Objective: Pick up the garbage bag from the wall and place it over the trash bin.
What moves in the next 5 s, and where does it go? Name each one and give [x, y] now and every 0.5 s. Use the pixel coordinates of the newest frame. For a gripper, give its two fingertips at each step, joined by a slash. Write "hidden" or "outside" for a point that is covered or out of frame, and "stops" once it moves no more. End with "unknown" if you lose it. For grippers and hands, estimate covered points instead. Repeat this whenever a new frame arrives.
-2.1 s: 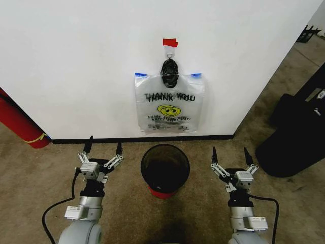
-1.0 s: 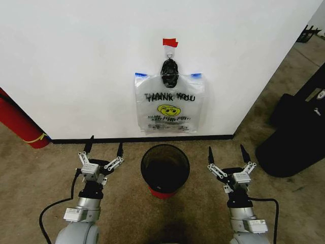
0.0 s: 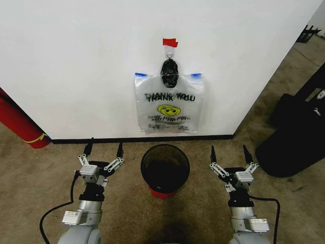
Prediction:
translucent plastic bag with blue handles: [169, 102] [169, 102] [169, 102] [169, 102] [169, 102] [169, 102] [170, 102] [171, 103] [172, 103] [176, 107] [182, 112]
robot's left gripper: [93, 139]/[120, 141] [93, 139]/[120, 142] [94, 138]/[121, 141] [104, 135]/[129, 140] [108, 137]/[133, 141] [106, 138]/[130, 142] [107, 139]/[131, 142] [106, 139]/[130, 142] [107, 139]/[131, 142] [105, 139]/[130, 143] [104, 139]/[129, 143]
robot's right gripper: [242, 147]/[215, 148] [241, 146]/[214, 147] [240, 144]/[213, 146] [226, 128]/[205, 129] [197, 104]/[181, 103] [183, 86]/[169, 81] [171, 83]/[161, 79] [169, 79]/[166, 78] [174, 83]/[174, 83] [178, 112]/[178, 112] [188, 138]/[188, 138]

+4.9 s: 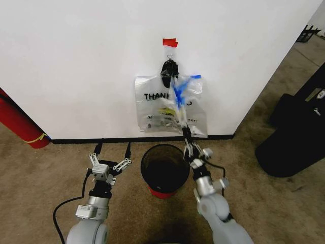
translucent plastic bag with blue handles: [181, 110] [185, 118] [180, 119] [180, 121] [186, 118] [180, 115] [173, 113] stops
robot's right gripper: [186, 134]/[186, 134] [192, 156]/[192, 156] [192, 167]/[192, 167] [196, 167]/[195, 167] [210, 148]/[206, 149] [221, 160]/[208, 171] [217, 160]/[201, 175] [203, 121]/[186, 138] [182, 115]/[172, 133] [188, 118]/[180, 133] [207, 114]/[201, 119]

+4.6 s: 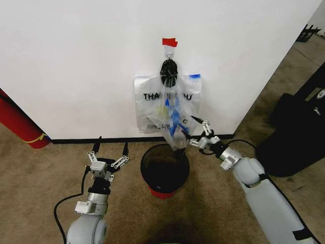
translucent plastic bag with blue handles: [172, 112] [174, 112] [176, 113] [178, 113] [179, 113] [180, 113] [180, 112] [179, 110] [178, 109] [179, 117] [176, 129]
robot's left gripper: [101, 138]/[126, 141] [97, 138]/[123, 141] [99, 137]/[125, 140] [140, 120]/[162, 132] [167, 116]/[185, 129] [170, 121]/[184, 134] [165, 116]/[174, 125] [161, 115]/[164, 117] [152, 111]/[152, 111] [153, 121]/[153, 121] [140, 136]/[140, 136]
robot's right gripper: [194, 118]/[185, 130] [208, 113]/[204, 115] [207, 113]/[207, 113] [204, 117]/[204, 117] [203, 116]/[203, 116] [197, 121]/[197, 121] [196, 124]/[196, 124] [201, 124]/[201, 124] [208, 129]/[208, 129] [213, 138]/[213, 138] [216, 150]/[216, 150]

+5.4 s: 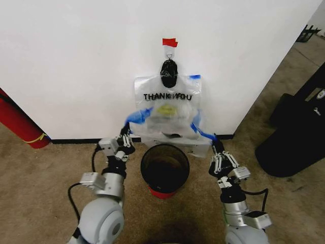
translucent plastic bag with blue handles: [172, 127] [167, 126] [161, 135] [159, 146] [160, 155] [160, 165] [164, 163] [166, 174] stops
robot's left gripper: [127, 122]/[127, 122] [118, 114]/[118, 114] [119, 126]/[119, 126] [119, 139]/[119, 139] [123, 161]/[123, 161] [122, 173]/[122, 173] [135, 171]/[135, 171] [129, 190]/[129, 190] [130, 192]/[130, 192] [128, 185]/[128, 185] [129, 188]/[129, 188]
robot's right gripper: [215, 135]/[215, 135] [215, 127]/[215, 127] [202, 140]/[202, 140] [194, 152]/[194, 152] [197, 170]/[197, 170] [195, 184]/[195, 184] [201, 173]/[200, 173] [203, 187]/[203, 187] [205, 183]/[205, 183] [202, 171]/[202, 171] [202, 170]/[202, 170]

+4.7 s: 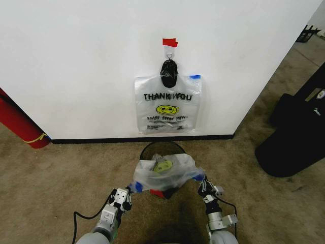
translucent plastic bag with blue handles: [166, 173] [167, 176] [168, 178] [169, 180] [170, 181] [170, 181] [170, 181] [170, 181] [170, 181] [171, 178] [172, 174]
robot's left gripper: [128, 186]/[128, 186] [129, 192]/[131, 193] [118, 196]/[132, 204] [118, 194]/[139, 207] [122, 189]/[144, 202] [123, 186]/[144, 199] [137, 153]/[156, 164] [139, 140]/[155, 151] [146, 143]/[160, 152] [148, 147]/[155, 152] [144, 153]/[144, 153]
robot's right gripper: [202, 170]/[202, 170] [203, 170]/[202, 170] [228, 169]/[215, 174] [229, 164]/[208, 174] [230, 166]/[216, 185] [224, 181]/[217, 206] [246, 127]/[221, 136] [304, 116]/[267, 114] [317, 129]/[277, 124] [310, 130]/[272, 126] [304, 130]/[267, 127]

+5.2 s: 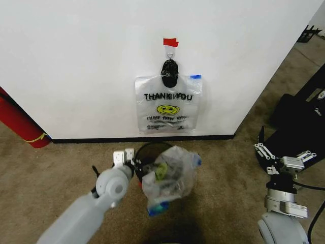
black mesh trash bin with red base: [159, 169] [154, 170] [152, 171] [155, 171] [157, 171] stops
robot's left gripper: [139, 157]/[139, 157] [140, 178]/[140, 178] [133, 176]/[133, 176] [131, 171]/[134, 169] [145, 145]/[160, 150] [177, 167]/[196, 183] [183, 171]/[198, 185] [185, 168]/[191, 173] [183, 170]/[183, 170] [164, 157]/[164, 157] [149, 154]/[149, 154]
robot's right gripper: [302, 132]/[266, 128] [297, 131]/[262, 128] [298, 130]/[262, 128] [297, 132]/[262, 130] [295, 133]/[261, 130] [296, 143]/[264, 140] [288, 145]/[257, 141] [288, 144]/[257, 141] [283, 145]/[253, 142] [247, 148]/[224, 150] [206, 161]/[188, 167]

